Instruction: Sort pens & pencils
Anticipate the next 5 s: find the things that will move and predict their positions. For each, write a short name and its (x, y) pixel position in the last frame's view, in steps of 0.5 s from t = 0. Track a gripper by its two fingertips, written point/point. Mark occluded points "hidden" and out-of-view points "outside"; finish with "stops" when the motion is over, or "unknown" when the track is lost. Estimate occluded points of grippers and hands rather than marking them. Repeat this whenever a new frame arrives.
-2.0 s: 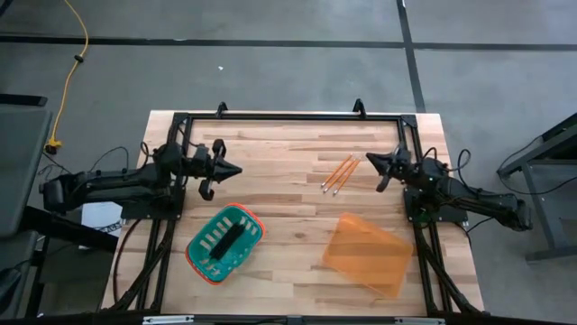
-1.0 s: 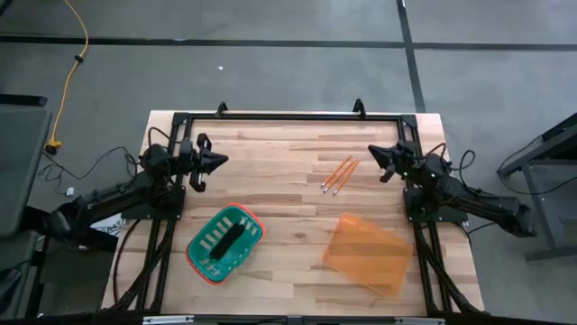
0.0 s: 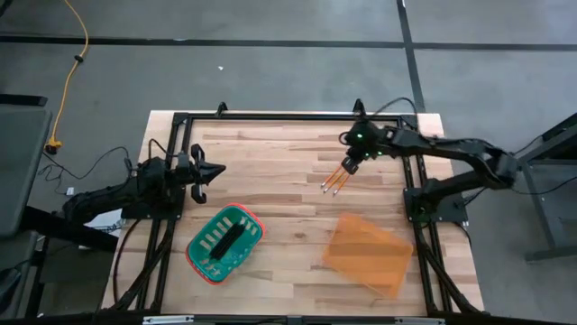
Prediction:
orange pencil: (337, 171) (337, 171) (337, 171) (337, 171) (337, 171) (339, 173) (335, 176) (329, 191) (352, 231) (362, 251) (363, 249)
orange pencil: (341, 175) (341, 175) (341, 175) (341, 175) (342, 175) (346, 182) stops
orange pencil: (347, 176) (347, 176) (347, 176) (347, 176) (347, 176) (355, 186) (360, 200) (365, 209) (367, 212) hidden hidden
robot's right gripper: (346, 154)/(348, 152) (340, 163)/(342, 158) (332, 170)/(332, 165) (337, 176)/(336, 171) (336, 177)/(335, 172) (336, 176)/(336, 175) (329, 168)/(328, 167) (327, 198)/(327, 198) (346, 231)/(346, 231) (357, 247)/(357, 247) (356, 250)/(359, 246)

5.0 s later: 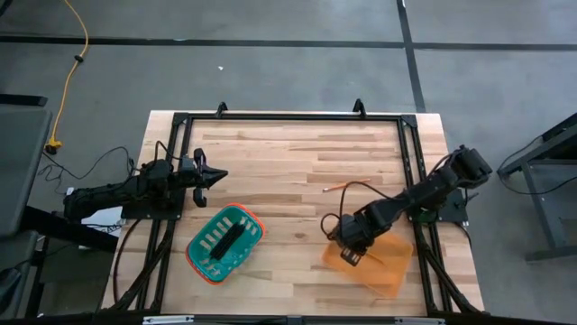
orange pencil: (363, 249) (366, 243) (368, 237) stops
orange pencil: hidden hidden (367, 212) (367, 212) (367, 211) (367, 210) (364, 204) hidden (368, 221) (365, 233) (363, 246)
robot's right gripper: (356, 250)/(359, 246) (365, 223)/(368, 217) (373, 212)/(375, 206) (372, 215)/(373, 207) (366, 213)/(366, 206) (366, 208)/(365, 206) (361, 202)/(361, 202) (354, 201)/(354, 201) (369, 227)/(369, 227) (368, 245)/(368, 245) (366, 250)/(368, 247)

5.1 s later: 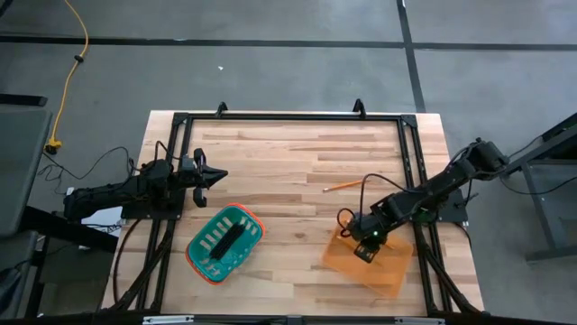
orange pencil: (347, 185) (347, 185) (347, 185) (348, 185) (350, 184) (348, 181) (337, 200) (348, 216) (360, 231) (369, 243) (372, 238)
robot's right gripper: (367, 251)/(370, 247) (338, 210)/(340, 205) (335, 194)/(338, 184) (344, 189)/(346, 181) (345, 186)/(346, 185) (345, 180)/(345, 180) (331, 209)/(331, 209) (364, 232)/(364, 232) (366, 250)/(367, 248) (360, 241)/(363, 236) (325, 209)/(325, 206)

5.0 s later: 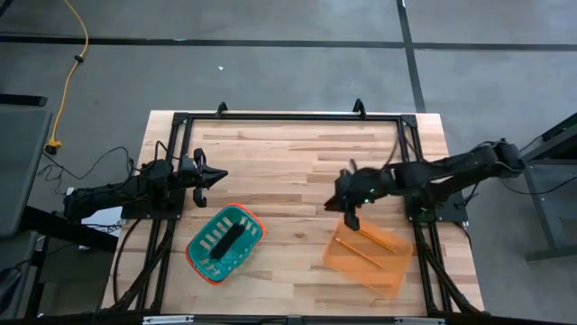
robot's right gripper: (325, 209)/(325, 206) (343, 184)/(343, 183) (354, 180)/(354, 179) (358, 176)/(358, 175) stops

